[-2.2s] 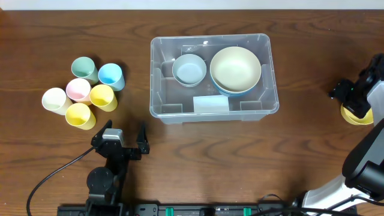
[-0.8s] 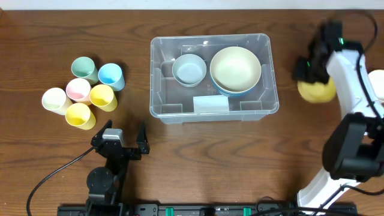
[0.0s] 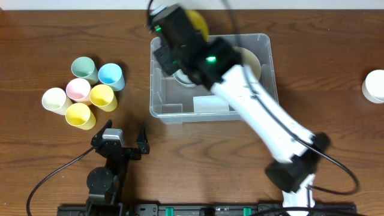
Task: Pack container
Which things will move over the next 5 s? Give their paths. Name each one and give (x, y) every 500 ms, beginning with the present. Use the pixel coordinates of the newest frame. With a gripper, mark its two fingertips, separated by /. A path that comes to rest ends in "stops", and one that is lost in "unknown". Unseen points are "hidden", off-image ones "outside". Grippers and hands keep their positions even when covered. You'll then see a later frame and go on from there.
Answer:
small yellow bowl: (190, 28) (185, 57) (191, 62) hidden (190, 68) stops
small white bowl: (376, 86) (376, 86) (376, 86) (376, 86) (376, 86) (376, 86) (376, 86) (375, 88) (372, 93) (358, 75) (284, 38)
robot's right gripper: (167, 45)/(167, 45) (169, 70)/(169, 70) (176, 74)/(179, 72) (172, 74)/(185, 65) (264, 12)/(286, 11) (351, 39)/(368, 46) (360, 72)/(376, 81) (360, 76)/(379, 85) (352, 90)/(359, 93) (345, 86)/(345, 86) outside

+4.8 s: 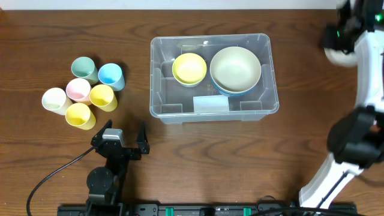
small white bowl: (343, 50) (215, 24) (192, 42) (189, 56) (189, 65) (190, 68) stops
robot's left gripper: (112, 121)/(143, 122) (112, 121)/(143, 122) (112, 121)/(143, 122) (112, 121)/(143, 122) (112, 121)/(143, 122) (112, 121)/(143, 122) (112, 121)/(143, 122) (112, 121)/(143, 122) (101, 118)/(133, 113) (95, 80)/(133, 79) (95, 72)/(128, 69)
robot's right gripper: (326, 42)/(326, 42) (191, 20)/(191, 20) (173, 57)/(173, 57) (176, 70)/(176, 70) (174, 83)/(190, 73) (213, 25)/(254, 13) (349, 11)/outside (378, 17)/outside stops

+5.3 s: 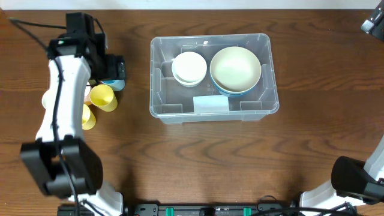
blue cup: (112, 77) (112, 77) (114, 75) hidden (185, 69) hidden hidden (217, 106) stops
robot's left gripper: (92, 74)/(122, 72) (101, 75)/(129, 77) (132, 76)/(136, 77) (125, 70)/(126, 70) (139, 44)/(140, 44) (216, 90)/(216, 90) (225, 108)/(225, 108) (216, 104)/(227, 112) (205, 72)/(224, 84) (101, 73)/(124, 70) (103, 95)/(123, 91)

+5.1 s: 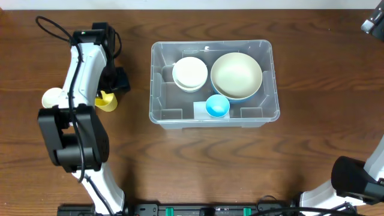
yellow cup: (104, 98) (106, 100) (112, 87) hidden hidden hidden (218, 105) stops
robot's left gripper: (103, 97)/(122, 93) (117, 100)/(118, 100) (120, 89)/(121, 89) (177, 73)/(178, 74) (217, 102)/(218, 102) (228, 112)/(228, 113) (222, 106)/(232, 115) (209, 96)/(223, 106) (124, 68)/(150, 71) (75, 73)/(102, 66) (86, 80)/(109, 75)

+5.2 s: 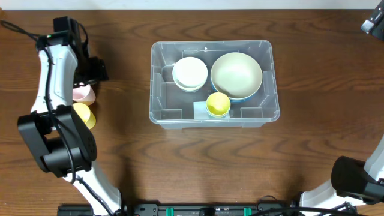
pink cup: (80, 92) (83, 94) (87, 96) hidden hidden hidden hidden (218, 103) stops
robot's left gripper: (81, 84)/(104, 79) (84, 91)/(103, 87) (98, 95)/(98, 94) (134, 82)/(135, 82) (165, 63)/(166, 63) (217, 93)/(218, 93) (229, 108)/(231, 110) (216, 100)/(229, 109) (125, 48)/(144, 49) (89, 54)/(106, 53) (88, 65)/(103, 63)

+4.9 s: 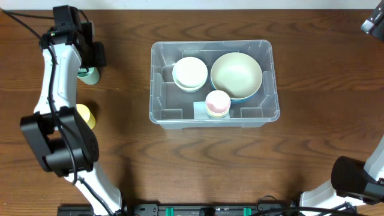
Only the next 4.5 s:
green cup: (85, 70) (87, 73) (94, 77) hidden hidden (170, 114) (172, 120) (172, 120) (172, 120) hidden
robot's left gripper: (87, 61)/(102, 59) (100, 73)/(101, 73) (103, 76)/(104, 76) (154, 60)/(155, 60) (190, 95)/(191, 95) (181, 118)/(181, 118) (175, 116)/(188, 122) (171, 102)/(186, 108) (170, 130)/(186, 137) (179, 147)/(193, 157)

